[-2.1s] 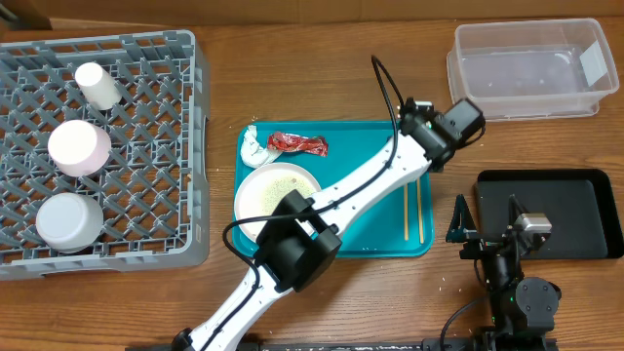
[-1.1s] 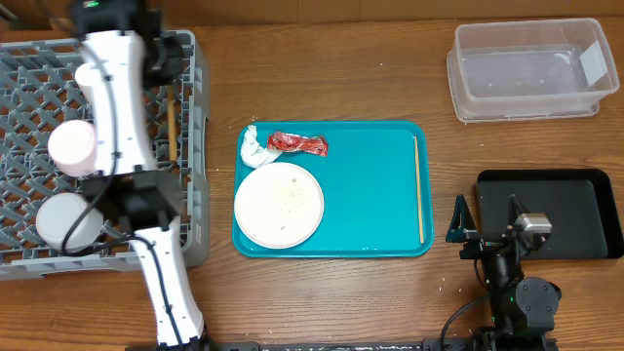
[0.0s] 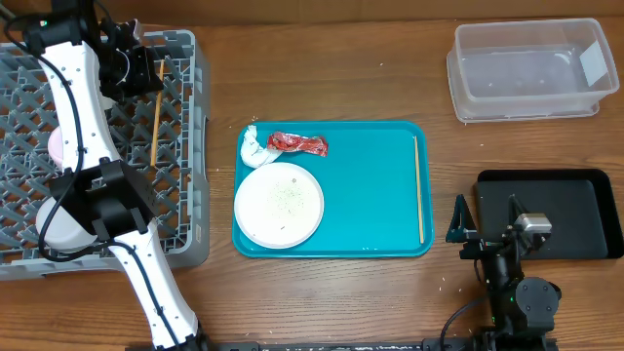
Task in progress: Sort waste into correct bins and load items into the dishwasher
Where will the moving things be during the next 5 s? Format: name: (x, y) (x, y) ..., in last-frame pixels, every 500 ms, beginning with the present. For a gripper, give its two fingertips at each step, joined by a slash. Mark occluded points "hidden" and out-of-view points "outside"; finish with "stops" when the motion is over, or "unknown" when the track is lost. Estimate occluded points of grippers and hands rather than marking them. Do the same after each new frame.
wooden chopstick: (418, 189) (418, 189) (418, 189) (418, 189) (418, 189) (418, 189) (411, 186) (385, 171) (302, 147) (206, 121) (155, 102)
robot's left gripper: (161, 85)/(163, 84) (163, 88)/(184, 79) (208, 88)/(228, 81) (329, 109)/(352, 107) (410, 147)/(432, 146) (412, 162)/(429, 160) (407, 167)/(421, 166) (392, 157)/(392, 157) (274, 52)/(274, 52) (143, 57)/(143, 57) (154, 71)/(154, 71)

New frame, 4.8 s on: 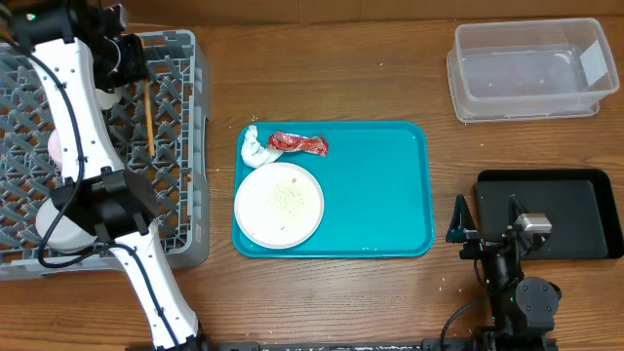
wooden chopstick: (148, 105) (165, 97) (185, 115) hidden hidden hidden hidden hidden hidden hidden hidden
robot's left gripper: (147, 74)/(147, 74) (170, 76)/(171, 76) (170, 89)/(183, 85) (216, 71)/(228, 58) (336, 105)/(372, 103) (296, 106)/(325, 107) (55, 93)/(105, 46) (36, 103)/(82, 53) stops
robot's right gripper: (461, 196)/(510, 197) (461, 196)/(510, 197) (461, 196)/(510, 197) (461, 196)/(510, 197) (461, 196)/(510, 197) (461, 196)/(510, 197) (461, 196)/(510, 197) (448, 231)/(473, 193) (458, 185)/(490, 159) (338, 130)/(371, 99) (302, 131)/(330, 100)

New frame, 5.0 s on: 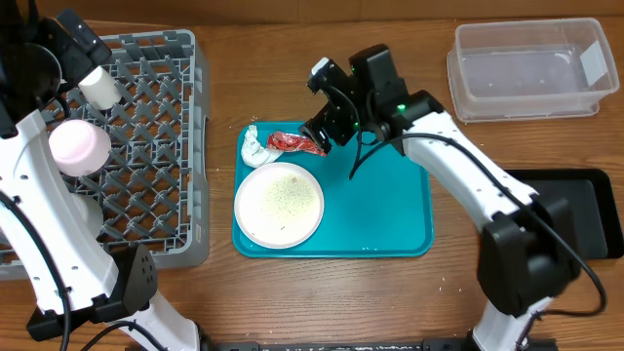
red wrapper: (296, 144) (296, 144) (296, 144) (296, 144) (296, 144) (294, 142) (305, 125) (473, 44) (529, 83) (535, 94) (535, 94)
robot's right gripper: (302, 131)/(330, 100) (306, 139)/(334, 111) (311, 145)/(334, 124) (312, 152)/(330, 138) (310, 141)/(322, 132) (314, 145)/(323, 138) (330, 131)/(330, 131) (486, 41)/(486, 41) (525, 28)/(542, 68) (376, 45)/(390, 59) (254, 148)/(282, 134)

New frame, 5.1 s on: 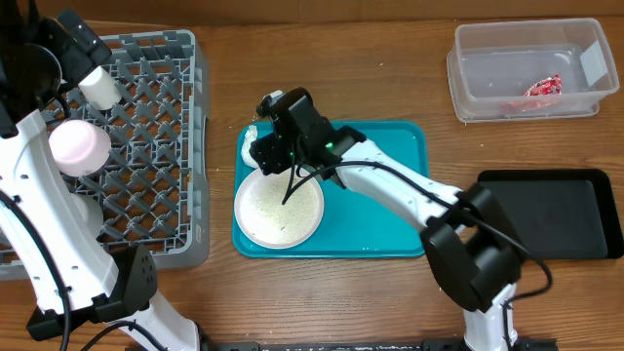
crumpled white napkin: (258, 149) (258, 149) (260, 150) hidden hidden (500, 70) (498, 77) stops
robot's right gripper: (253, 153)/(281, 138) (236, 162)/(266, 143) (253, 162)/(274, 147) (285, 146)/(287, 144) (351, 68)/(351, 68) (484, 36)/(523, 59) (409, 65)/(443, 84) (553, 27)/(592, 66) (546, 41)/(582, 80) (413, 91)/(451, 113) (324, 187)/(338, 190)

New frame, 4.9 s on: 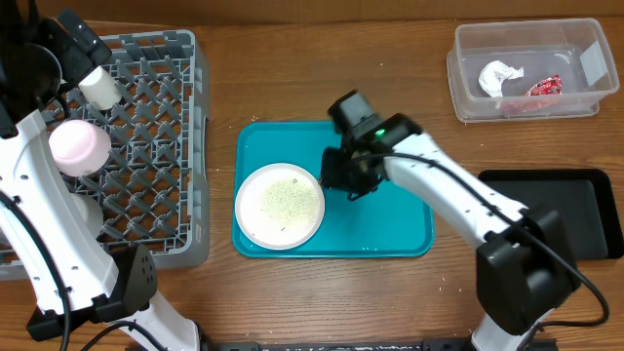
pale pink plate: (280, 206) (280, 206) (301, 206) (325, 206) (342, 207) (342, 207) (341, 207) (356, 196) (379, 179) (402, 161) (479, 141)
rice grains: (289, 202) (289, 202) (307, 204) (329, 206) (345, 208) (345, 208) (345, 208) (360, 196) (381, 178) (403, 160) hidden
robot's right gripper: (321, 181)/(343, 184) (323, 207)/(333, 208) (348, 214)/(356, 216) (389, 165)/(403, 168) (285, 195)/(316, 187) (296, 213)/(307, 209) (297, 218)/(304, 216) (309, 214)/(309, 214) (337, 198)/(337, 197) (356, 175)/(356, 175) (433, 128)/(433, 128)

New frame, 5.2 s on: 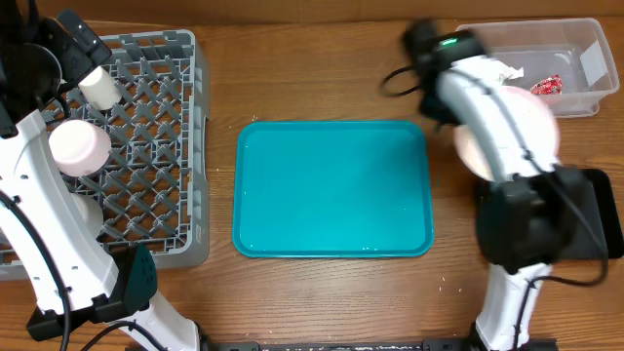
pale pink plate: (507, 135) (562, 166) (564, 172) (571, 174) (583, 175) (577, 170) (577, 167) (584, 177) (581, 175) (570, 163) (563, 155)
rice grains: hidden (565, 177) (563, 200) (565, 214) (571, 226) stops
robot's right gripper: (469, 117)/(469, 117) (543, 122)/(544, 122) (559, 127)/(559, 127) (591, 140)/(591, 140) (604, 134)/(604, 134) (599, 129)/(599, 129) (597, 125)/(597, 125) (602, 137)/(602, 137) (598, 132)/(598, 133) (591, 125)/(591, 125) (589, 120)/(589, 120)

